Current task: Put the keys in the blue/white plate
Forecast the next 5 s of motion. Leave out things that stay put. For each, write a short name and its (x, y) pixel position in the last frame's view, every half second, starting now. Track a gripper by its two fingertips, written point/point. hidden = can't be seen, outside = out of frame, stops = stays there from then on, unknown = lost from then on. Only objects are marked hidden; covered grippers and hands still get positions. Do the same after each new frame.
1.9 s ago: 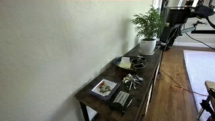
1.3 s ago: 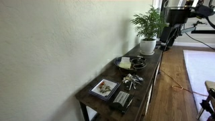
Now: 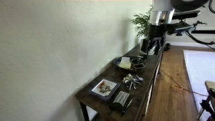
gripper: (155, 54)/(145, 58) (152, 58)/(141, 61) (152, 58)/(141, 61) (150, 64)/(139, 67) (145, 70)/(132, 73) (140, 75)/(127, 76) (139, 76)/(126, 77) (139, 78)/(126, 80) (138, 81)/(124, 82) (135, 82)/(122, 83) (130, 82)/(122, 82)

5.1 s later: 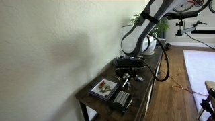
keys with black car fob: (126, 82) (124, 82) (123, 81) (121, 79) (117, 72) (113, 73) (108, 76) (103, 81) (104, 84) (105, 84) (106, 85)
gripper: (128, 82)/(123, 82) (126, 82)/(124, 82) (125, 82)/(123, 82) (123, 78)/(121, 78) (120, 71)/(117, 71) (116, 71)/(114, 71) (110, 74)/(108, 74) (106, 79)/(103, 79) (106, 81)/(103, 82) (106, 82)/(104, 82) (107, 82)/(105, 82)

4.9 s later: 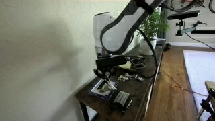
keys with black car fob: (106, 84) (106, 87) (105, 89) stops
gripper: (107, 81)/(105, 82) (107, 83)/(105, 84) (110, 79)/(101, 81) (115, 75)/(101, 78) (121, 70)/(107, 74) (128, 68)/(117, 72) (130, 68)/(119, 72) (130, 69)/(118, 72) (135, 68)/(123, 72) (142, 64)/(130, 69) (143, 64)/(131, 69)

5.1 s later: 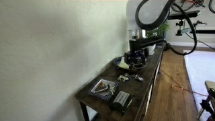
key with silver oval fob: (139, 78) (139, 78) (139, 78) (139, 78) (139, 78) (139, 78) (139, 78) (140, 78) (137, 77) (133, 73) (128, 72)
gripper: (143, 65)/(131, 69) (143, 68)/(132, 73) (144, 69)/(133, 74) (144, 72)/(133, 76) (143, 73)/(132, 77) (142, 76)/(134, 79) (139, 77)/(136, 78) (137, 77)/(137, 77) (136, 74)/(135, 74) (133, 69)/(132, 70) (129, 70)/(129, 70)

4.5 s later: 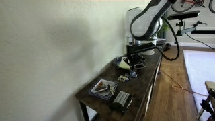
key with silver oval fob: (133, 72) (127, 72) (122, 72) (116, 75) (111, 79) (110, 83) stops
gripper: (133, 69)/(132, 69) (129, 70)/(128, 70) (122, 69)/(122, 69) (115, 73)/(114, 73) (110, 76)/(109, 76) (108, 80)/(108, 80) (109, 79)/(105, 82) (114, 74)/(105, 80) (118, 70)/(108, 76) (121, 69)/(111, 74) (123, 69)/(113, 73)

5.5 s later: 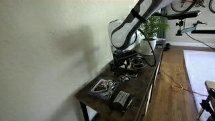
keys with round blue tag: (126, 78) (126, 78) (126, 78) (125, 78) (125, 78) (124, 78) (124, 79) (123, 78) (121, 76) (118, 74) (114, 70)
gripper: (126, 71)/(116, 75) (128, 71)/(118, 75) (130, 73)/(120, 77) (129, 75)/(122, 78) (127, 76)/(123, 77) (125, 75)/(123, 75) (125, 75)/(124, 75) (123, 74)/(123, 74) (120, 69)/(120, 69) (116, 66)/(116, 66) (113, 61)/(112, 61)

